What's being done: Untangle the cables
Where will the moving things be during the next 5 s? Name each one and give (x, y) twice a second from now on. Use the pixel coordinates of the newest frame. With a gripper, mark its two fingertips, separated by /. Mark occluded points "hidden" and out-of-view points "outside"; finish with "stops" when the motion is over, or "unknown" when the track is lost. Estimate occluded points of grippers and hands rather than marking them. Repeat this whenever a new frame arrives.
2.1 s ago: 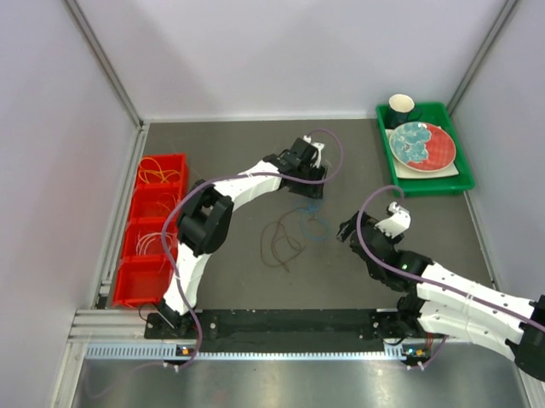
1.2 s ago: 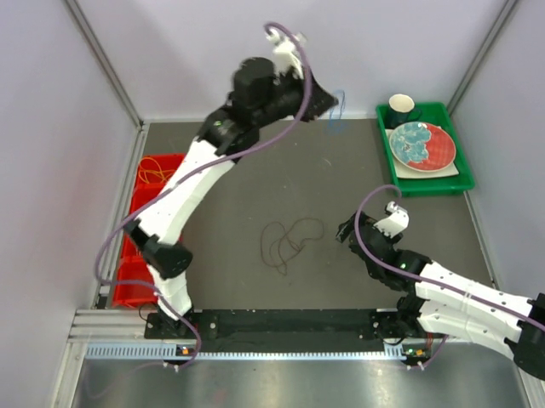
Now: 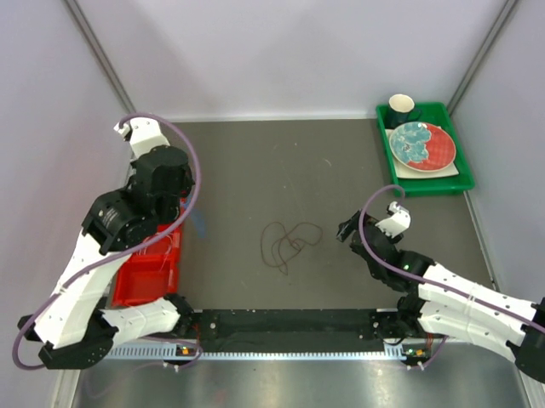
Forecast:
blue cable: (194, 217) (175, 202) (177, 170) (169, 161) (165, 166) (146, 154) (159, 168) (159, 177) (161, 179) stops
robot's left gripper: (175, 164)/(175, 164) (154, 159)/(154, 159) (155, 124)/(155, 124) (148, 126)/(148, 126) (136, 129)/(136, 129) (130, 115)/(130, 115) (147, 136)/(147, 136) (160, 155)/(160, 155) (170, 152)/(170, 152) (173, 164)/(173, 164) (161, 162)/(169, 154)
robot's right gripper: (342, 225)/(367, 238) (340, 228)/(366, 240) (338, 227)/(365, 240) (336, 228)/(363, 240) (334, 227)/(361, 238) stops

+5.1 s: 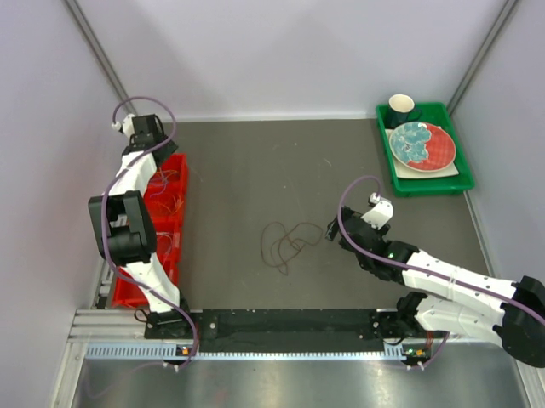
brown cable: (289, 245) (289, 245) (289, 245) (289, 245) (289, 245) (289, 245) (289, 244) (280, 230) (262, 209) hidden hidden
robot's left gripper: (160, 161)/(171, 149) (168, 153)/(189, 138) (221, 184)/(250, 178) (250, 216)/(278, 223) (265, 232)/(289, 246) (264, 228)/(287, 247) (262, 226)/(283, 243) (274, 221)/(274, 221) (239, 186)/(239, 186) (135, 170)/(135, 170) (91, 111)/(91, 111)

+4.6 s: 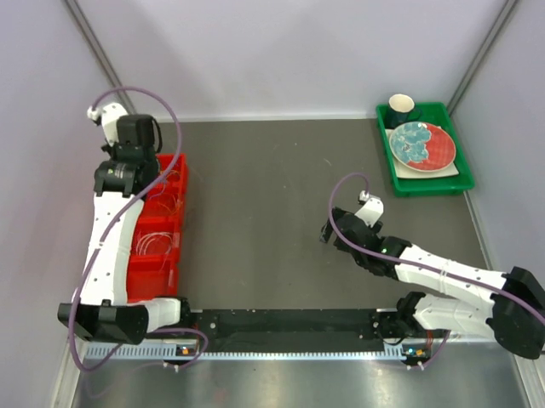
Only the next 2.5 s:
brown cable: hidden (150, 173) (152, 180) (154, 189) stops
robot's left gripper: (130, 161)/(130, 161) (92, 113)/(92, 113) (116, 163)/(116, 163) (117, 190)/(120, 187) (121, 195)/(143, 173) (141, 178)/(167, 158)

